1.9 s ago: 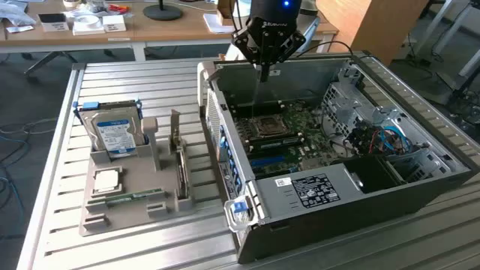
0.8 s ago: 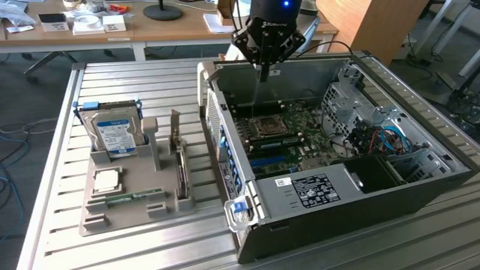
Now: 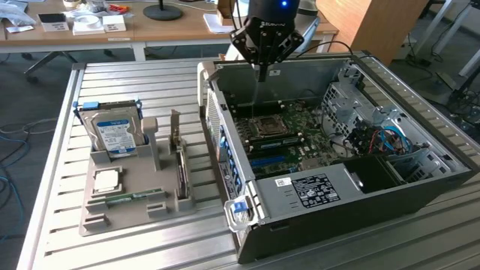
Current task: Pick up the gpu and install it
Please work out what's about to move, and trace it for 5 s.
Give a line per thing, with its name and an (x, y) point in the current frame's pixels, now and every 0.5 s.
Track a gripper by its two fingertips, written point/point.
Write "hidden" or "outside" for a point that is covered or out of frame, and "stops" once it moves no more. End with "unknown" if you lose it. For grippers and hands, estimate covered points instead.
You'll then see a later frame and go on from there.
gripper: (259, 78)/(259, 78) (258, 78)/(258, 78) (258, 78)/(257, 78) (257, 78)/(257, 78) (256, 78)/(255, 78) (255, 78)/(255, 78) (255, 78)/(254, 78) (253, 79)/(253, 79) (251, 79)/(251, 79) stops

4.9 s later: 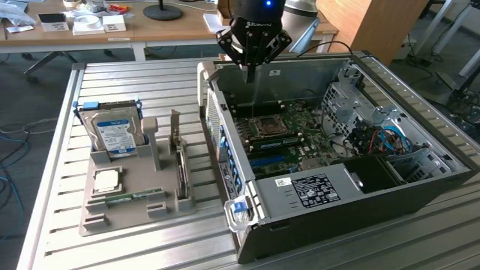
gripper: (248, 79)/(247, 79) (246, 79)/(246, 79) (246, 79)/(245, 79) (245, 79)/(245, 79) (245, 79)/(244, 79) (244, 79)/(244, 79) (243, 79)/(243, 79) (242, 80)/(242, 80) (240, 80)/(240, 80) (238, 80)/(238, 80) (235, 80)/(235, 80)

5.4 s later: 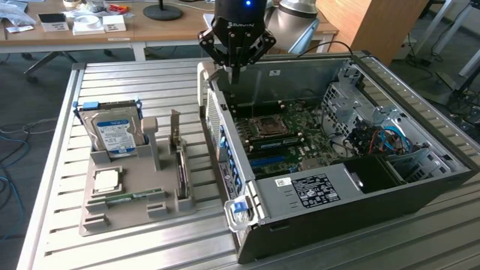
gripper: (233, 80)/(232, 80) (230, 81)/(230, 81) (228, 81)/(227, 81) (225, 81)/(225, 81) (222, 82)/(221, 82) (219, 82)/(218, 82) (216, 82)/(215, 82) (212, 83)/(211, 83) (208, 83)/(208, 83) (204, 83)/(204, 83) (200, 84)/(200, 84)

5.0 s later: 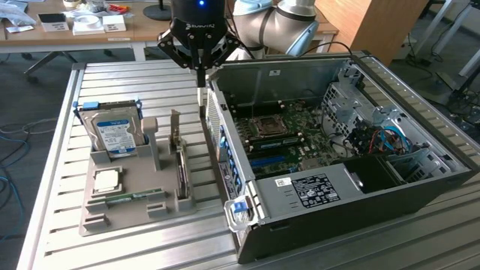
gripper: (200, 84)/(200, 84) (196, 84)/(195, 84) (192, 85)/(192, 85) (187, 85)/(187, 85) (183, 85)/(183, 85) (179, 86)/(178, 86) (176, 86)/(176, 86) (175, 86)/(175, 86) stops

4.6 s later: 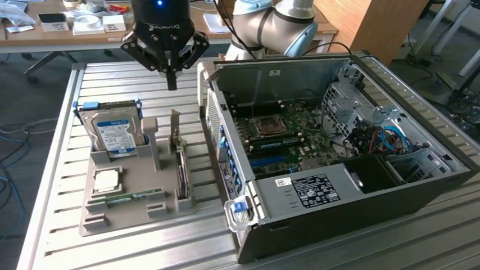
gripper: (172, 87)/(172, 87) (172, 89)/(172, 89) (173, 92)/(173, 92) (173, 95)/(173, 95) (174, 98)/(173, 98) (174, 101)/(174, 101) (174, 105)/(174, 105) (174, 108)/(174, 108) stops

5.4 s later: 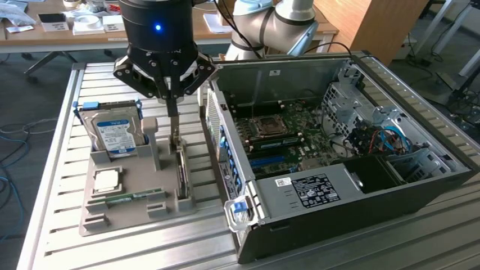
gripper: (173, 113)/(173, 113) (173, 113)/(173, 113) (173, 113)/(173, 113) (176, 113)/(170, 113) (181, 112)/(164, 113) (185, 111)/(160, 113) (185, 112)/(160, 114) (185, 115)/(161, 117) (186, 118)/(161, 121) stops

